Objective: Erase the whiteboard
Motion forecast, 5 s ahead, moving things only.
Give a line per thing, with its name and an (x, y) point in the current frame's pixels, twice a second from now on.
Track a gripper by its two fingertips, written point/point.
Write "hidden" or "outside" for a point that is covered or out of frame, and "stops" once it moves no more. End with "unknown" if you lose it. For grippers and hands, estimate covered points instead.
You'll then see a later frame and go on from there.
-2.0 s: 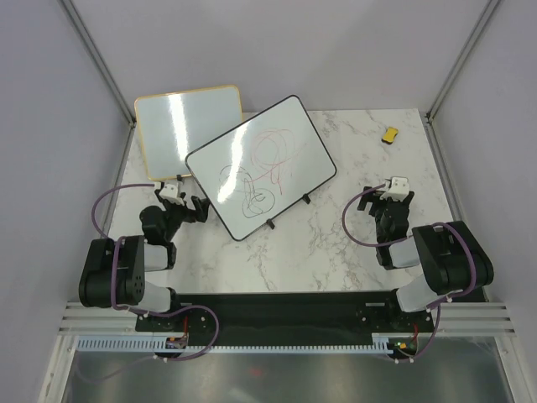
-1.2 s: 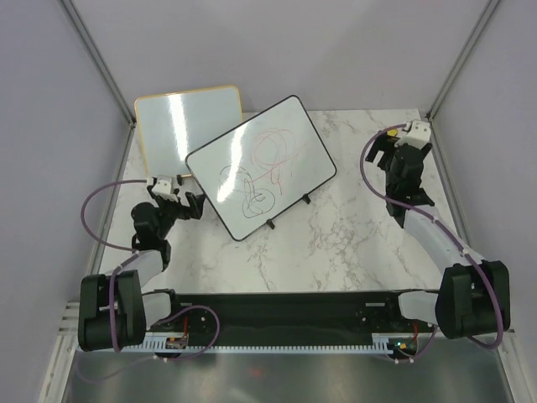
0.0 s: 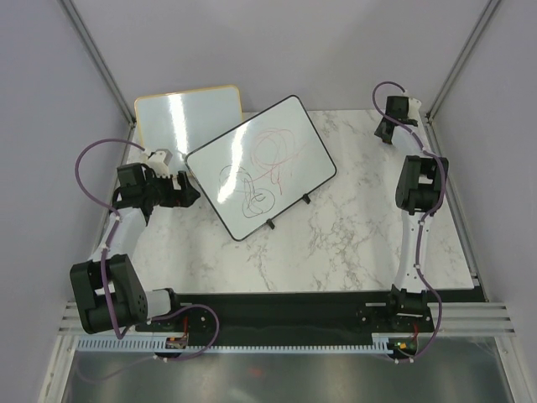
yellow eraser: hidden hidden (383, 177) (368, 196) (344, 226) hidden (341, 238) stops
robot's left gripper: (177, 192)/(199, 194) (178, 192)/(200, 194) (178, 192)/(201, 194) (181, 189)/(202, 192) (192, 188)/(208, 193) (192, 187)/(208, 192) stops
robot's right gripper: (385, 134)/(399, 142) (387, 135)/(397, 139) (384, 147)/(393, 151) (358, 211)/(368, 213) (342, 235)/(353, 236) (333, 245)/(355, 244) (332, 235)/(352, 233) (336, 235)/(352, 233) stops

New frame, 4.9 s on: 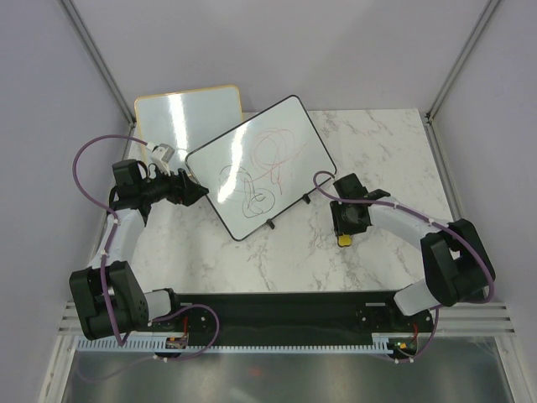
yellow eraser: (343, 238) (343, 238) (344, 238) (344, 207) (318, 141) hidden (221, 140) hidden (224, 159) (217, 164) hidden
robot's left gripper: (192, 183)/(208, 190) (192, 183)/(208, 189) (192, 183)/(208, 189) (195, 183)/(208, 186) (207, 184)/(210, 185) stops
robot's right gripper: (337, 235)/(349, 234) (337, 235)/(349, 234) (339, 236)/(348, 235) (340, 215)/(349, 213) (310, 142)/(318, 139) (276, 129)/(284, 126) (219, 149)/(226, 144) (290, 121)/(298, 119) (251, 149)/(259, 145) (227, 164)/(234, 160) (298, 136)/(306, 135)

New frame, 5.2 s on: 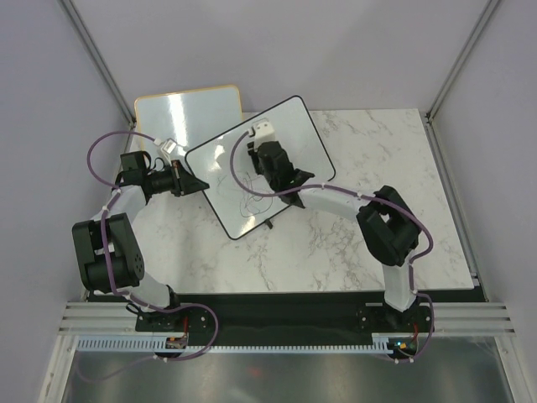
yellow eraser: hidden (220, 168) hidden (232, 167) (252, 162) hidden (310, 143) (312, 143) hidden hidden (217, 190)
robot's right gripper: (255, 154)/(263, 151) (230, 172)/(238, 168) (303, 153)/(312, 153) (231, 175)/(239, 172) (250, 168)/(258, 166) (305, 146)/(313, 146) (303, 148)/(311, 149) (307, 149)/(314, 151) (262, 155)/(270, 154) (213, 173)/(221, 169) (218, 199)/(226, 194)

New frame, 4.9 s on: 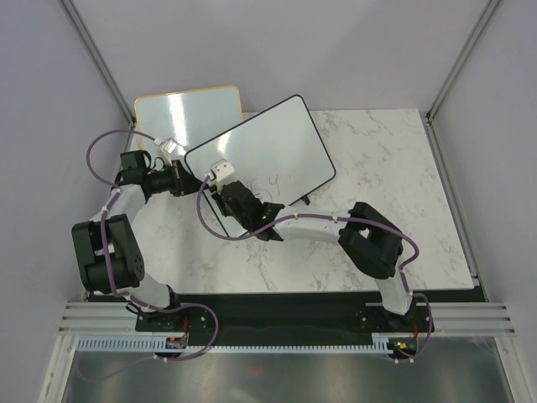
yellow eraser: (217, 190) hidden hidden hidden (248, 190) (296, 172) hidden hidden (242, 199) (264, 202) hidden
robot's right gripper: (218, 197)/(225, 192) (230, 196)/(237, 192) (281, 177)/(289, 176) (224, 204)/(231, 200) (238, 202)/(246, 198) (292, 177)/(300, 176) (298, 162)/(305, 162) (264, 189)/(272, 188) (234, 206)/(242, 203) (272, 200)/(280, 199) (274, 196)/(282, 194)

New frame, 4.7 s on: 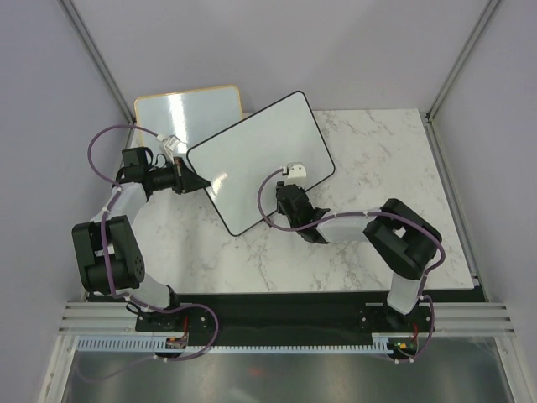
yellow eraser: hidden (222, 184) (209, 162) (217, 183) hidden (269, 196) (272, 192) hidden hidden hidden (243, 175)
black-framed whiteboard: (262, 163) (261, 163) (260, 163) (261, 163) (262, 162) (262, 157) (262, 156) (263, 155) (265, 154) (269, 153) (279, 147)
robot's left gripper: (209, 183)/(210, 184) (208, 183)/(208, 183) (208, 183)/(208, 183) (208, 183)/(208, 184) (208, 183)/(209, 183) (211, 181)/(211, 181) (210, 180)/(211, 180) (211, 180)/(211, 180) (213, 178)/(214, 178) (218, 175)/(218, 175) (231, 168)/(231, 169)
robot's right gripper: (280, 195)/(288, 194) (244, 198)/(252, 194) (201, 158)/(209, 153) (221, 190)/(228, 186) (232, 215)/(239, 211) (258, 210)/(265, 208) (273, 195)/(280, 195) (251, 192)/(258, 190) (288, 176)/(296, 176) (299, 164)/(307, 163) (241, 187)/(248, 182)

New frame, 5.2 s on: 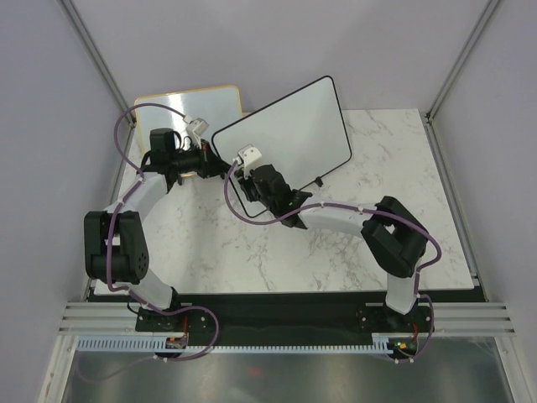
yellow eraser: (243, 175) (254, 129) (253, 180) hidden hidden hidden (382, 193) (382, 194) hidden (382, 194) (382, 194)
robot's right gripper: (242, 181)/(249, 176) (251, 136)/(259, 133) (252, 188)/(259, 184) (254, 190)/(261, 187) (316, 122)/(324, 122) (386, 154)/(393, 156) (378, 189)/(391, 192) (340, 185)/(360, 182) (321, 191)/(333, 187) (318, 186)/(323, 183) (319, 186)/(322, 184)

